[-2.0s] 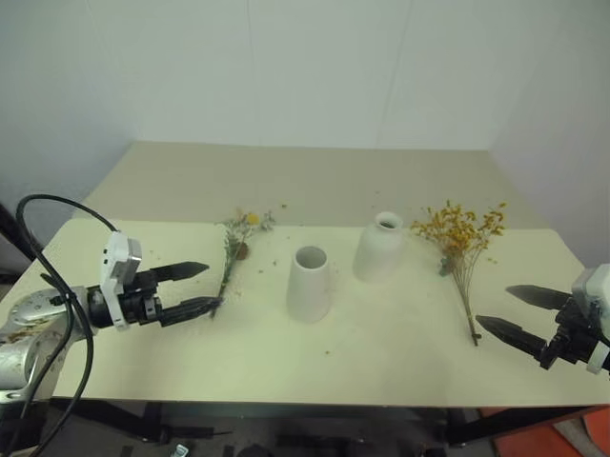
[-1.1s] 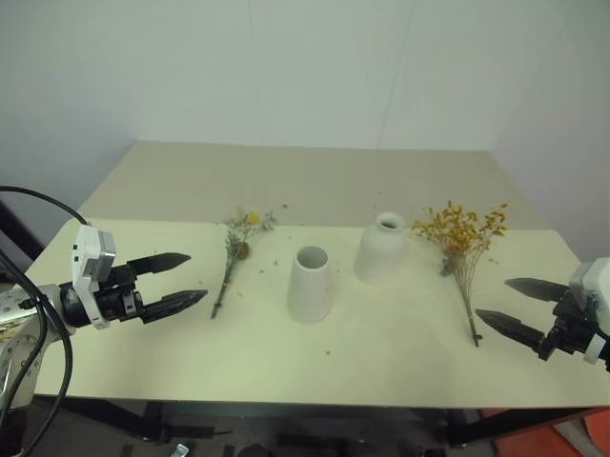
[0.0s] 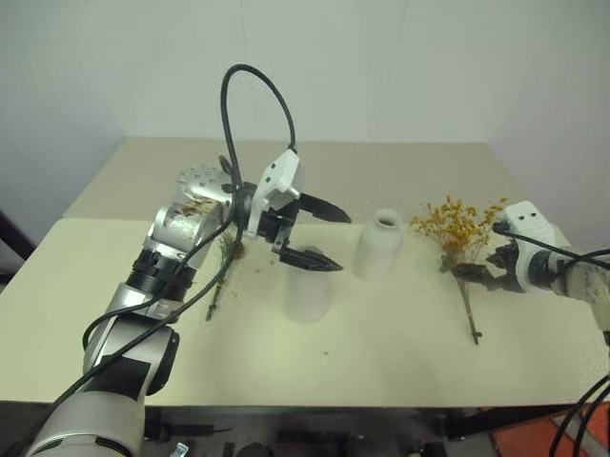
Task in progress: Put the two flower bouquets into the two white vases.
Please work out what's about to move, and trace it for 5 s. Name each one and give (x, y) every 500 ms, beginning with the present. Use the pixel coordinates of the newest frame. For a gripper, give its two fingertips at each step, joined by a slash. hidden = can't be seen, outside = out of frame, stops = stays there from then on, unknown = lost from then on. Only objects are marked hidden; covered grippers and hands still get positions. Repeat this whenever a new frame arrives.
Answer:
yellow flower bouquet: (459, 249) (454, 247) (450, 244) (478, 182) (514, 104) (496, 76) (442, 88) (410, 125) (394, 151) (383, 171) (385, 173)
left gripper: (352, 221)/(343, 268) (360, 223)/(353, 271) (348, 216)/(344, 266) (334, 214)/(332, 262) (317, 213)/(318, 258) (309, 217)/(312, 260) (311, 218)/(316, 262) (313, 220)/(317, 265) (309, 219)/(315, 264) (286, 206)/(297, 247) (206, 182)/(238, 200)
right gripper: (484, 259)/(451, 270) (463, 268)/(437, 282) (454, 268)/(450, 272) (461, 214)/(458, 216) (472, 146)/(468, 146) (446, 122)/(441, 122) (403, 139)/(398, 140) (384, 175)/(378, 175) (407, 185)/(373, 191) (438, 203)/(395, 220) (432, 229)/(404, 267)

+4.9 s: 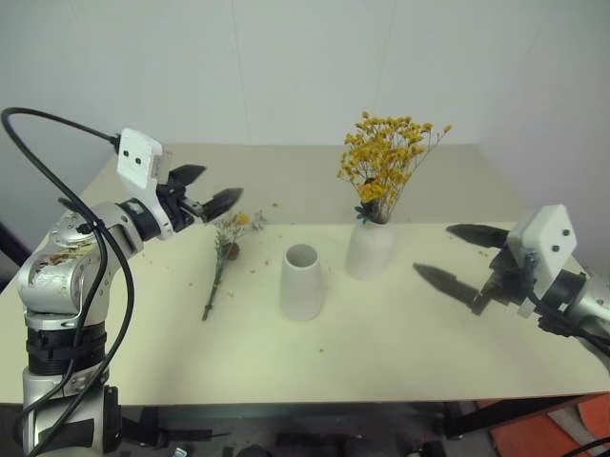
yellow flower bouquet: (384, 173) (390, 172) (394, 172) stops
green bouquet with pine cone: (228, 251) (232, 250) (234, 249) (236, 248) (236, 245) (217, 178) (195, 90) (240, 89) (277, 116) (305, 151) (317, 191)
left gripper: (206, 168)/(243, 189) (205, 238)/(218, 243) (222, 255)/(231, 262) (230, 258)/(238, 264) (238, 269)/(244, 271) (223, 213)/(226, 215) (215, 121)/(220, 122) (259, 126)/(264, 128) (288, 166)/(293, 168) (311, 207)/(315, 209) (310, 211)/(318, 225)
right gripper: (445, 228)/(413, 264) (382, 232)/(370, 279) (367, 239)/(360, 286) (371, 240)/(362, 285) (373, 238)/(362, 283) (377, 237)/(364, 279) (384, 244)/(364, 282) (390, 253)/(366, 290) (397, 260)/(372, 296) (404, 268)/(377, 304) (412, 270)/(383, 302)

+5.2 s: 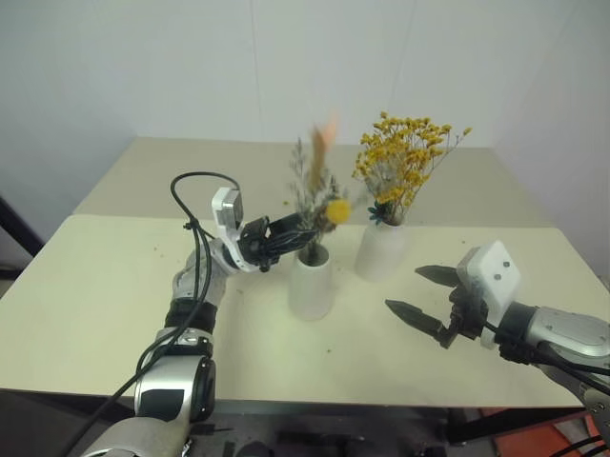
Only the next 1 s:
green bouquet with pine cone: (321, 207) (327, 240) (330, 240)
left gripper: (310, 212)/(319, 231) (283, 216)/(286, 243) (218, 242)/(215, 268)
right gripper: (415, 270)/(385, 301) (422, 272)/(392, 302) (469, 287)/(435, 318)

